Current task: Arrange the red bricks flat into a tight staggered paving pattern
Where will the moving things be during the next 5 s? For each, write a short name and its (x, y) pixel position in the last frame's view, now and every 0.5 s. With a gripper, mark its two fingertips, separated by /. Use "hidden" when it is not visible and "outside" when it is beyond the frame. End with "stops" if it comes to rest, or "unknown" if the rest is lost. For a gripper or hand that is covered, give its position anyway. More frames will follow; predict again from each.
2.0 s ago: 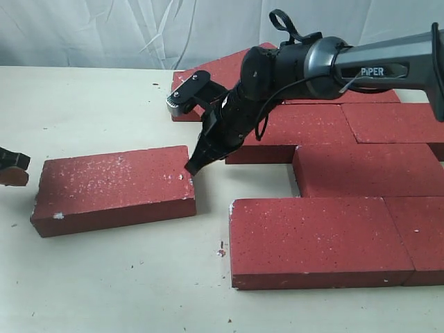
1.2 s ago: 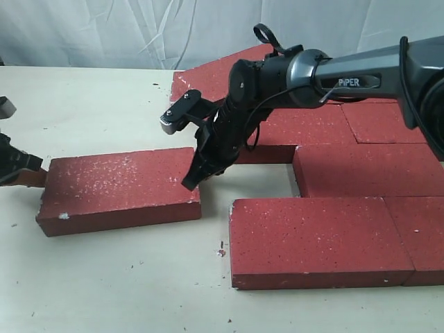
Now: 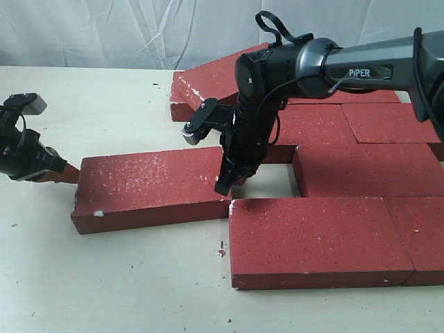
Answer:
speckled red brick: (153, 188) (153, 188) (153, 188) (158, 188) (160, 187) (162, 187) (162, 187) (162, 187) (170, 184) (187, 182) (212, 181)
robot's left gripper: (79, 177)/(79, 177) (65, 165)/(65, 165) (75, 167)/(75, 167) (92, 163)/(93, 163) (101, 157)/(101, 157) (95, 156)/(95, 156) (63, 177)/(63, 178) (88, 181)/(88, 181) (99, 172)/(99, 172) (120, 170)/(120, 170) (145, 170)/(145, 170)
robot's right gripper: (235, 183)/(235, 183) (257, 151)/(257, 151) (238, 160)/(238, 160) (233, 173)/(233, 173) (238, 174)/(238, 174) (257, 162)/(257, 162) (293, 146)/(293, 146) (320, 124)/(320, 124) (318, 123)/(318, 123) stops

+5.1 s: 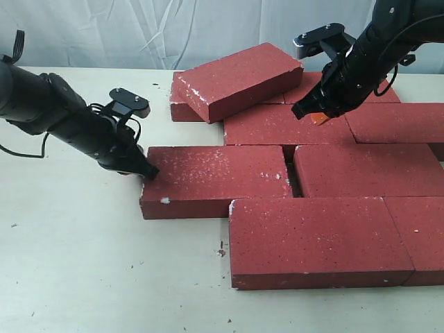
speckled red brick: (216, 180) (230, 180) stops
robot's left gripper: (147, 171)/(148, 171) (163, 169)/(164, 170) (158, 172)/(158, 172) (131, 177)/(131, 177) (124, 186)/(124, 186) (141, 192)/(141, 192) (153, 194)/(153, 194) (147, 190)/(148, 190) (115, 161)/(116, 161) (133, 118)/(134, 118) (179, 96)/(179, 96)
robot's right gripper: (316, 121)/(316, 121) (315, 120)/(315, 120) (315, 120)/(315, 120) (314, 119)/(314, 119) (314, 116)/(314, 116) (314, 116)/(314, 116) (314, 116)/(314, 116) (314, 116)/(314, 116) (311, 107)/(311, 107) (322, 17)/(322, 17) (307, 51)/(307, 51)

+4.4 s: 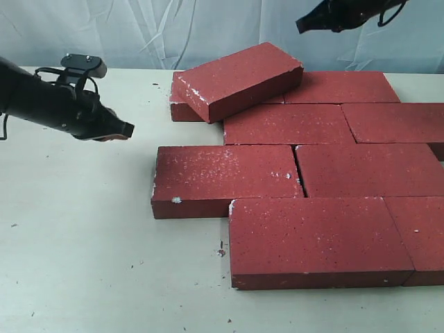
red brick: (238, 82) (238, 81) (237, 79) (239, 65) (213, 47) (128, 64) (82, 103) (78, 122) (83, 133) (85, 138) (85, 138)
robot's left gripper: (128, 133)/(128, 133) (171, 88)/(172, 88) (188, 99)/(188, 99) (184, 84)/(184, 84) (153, 57)/(153, 57) (61, 74)/(61, 74) (20, 106)/(20, 106) (11, 121)/(12, 121) outside outside outside
robot's right gripper: (321, 24)/(321, 24) (312, 41)/(312, 41) (294, 66)/(294, 66) (293, 47)/(293, 47) (277, 34)/(277, 34) (197, 43)/(197, 43) (152, 106)/(152, 106) (150, 125)/(150, 125) (165, 127)/(165, 127) (171, 97)/(171, 97) (167, 100)/(167, 100)

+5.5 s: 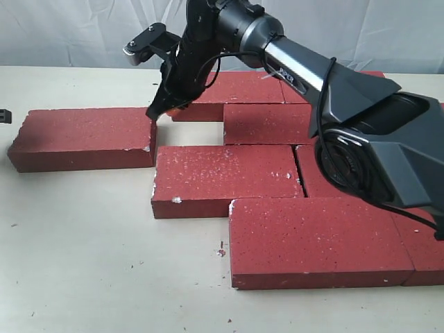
red brick: (85, 138) (85, 138) (96, 136) stops
robot's left gripper: outside (26, 126)/(26, 126) (38, 122)/(38, 122) (30, 122)/(30, 122) (30, 122)/(30, 122) (30, 122)/(30, 122) (30, 122)/(30, 122) (30, 122)/(30, 122) (30, 120)/(30, 120) (46, 114)/(46, 114) (26, 114)/(27, 114)
robot's right gripper: (168, 113)/(168, 113) (163, 125)/(163, 125) (174, 129)/(174, 129) (170, 135)/(170, 135) (123, 127)/(123, 127) (138, 170)/(138, 170) (149, 172)/(149, 172) (147, 167)/(147, 167) (161, 117)/(161, 117) (166, 123)/(166, 123) (135, 155)/(135, 155)

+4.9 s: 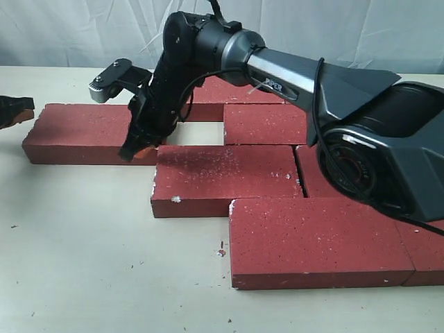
robot's left gripper: (35, 113)/(35, 113) (35, 110)/(36, 110) (36, 109)/(36, 109) (49, 108)/(49, 108) (53, 107)/(53, 107) (51, 106)/(51, 106) (51, 106)/(51, 106) (44, 107)/(45, 107) (31, 117)/(31, 117) (9, 128)/(9, 128) (18, 127)/(18, 127)
robot's right gripper: (136, 152)/(136, 152) (136, 147)/(136, 147) (146, 120)/(146, 120) (187, 105)/(187, 105) (183, 103)/(183, 103) (147, 83)/(147, 83) (152, 104)/(152, 104) (150, 110)/(150, 110) (173, 86)/(173, 86) (231, 99)/(231, 99) (302, 112)/(302, 112)

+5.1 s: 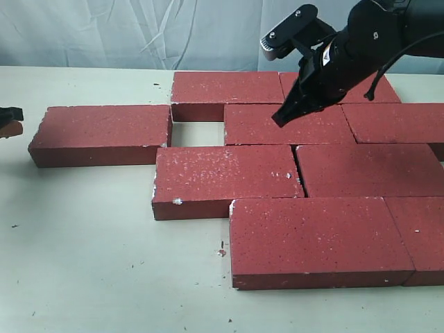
red brick: (103, 135) (127, 134) (150, 133) (160, 133) stops
robot's left gripper: (22, 127)/(22, 127) (56, 128)/(57, 128) (98, 123)/(98, 123) (91, 122)/(91, 122) (84, 106)/(84, 106) (124, 38)/(124, 38) (5, 79)/(5, 79) (4, 26)/(4, 26) outside outside outside
robot's right gripper: (299, 104)/(299, 104) (289, 95)/(289, 95) (288, 94)/(288, 94) (287, 93)/(287, 93) (281, 92)/(281, 92) (288, 89)/(288, 89) (425, 89)/(425, 89) outside outside outside outside

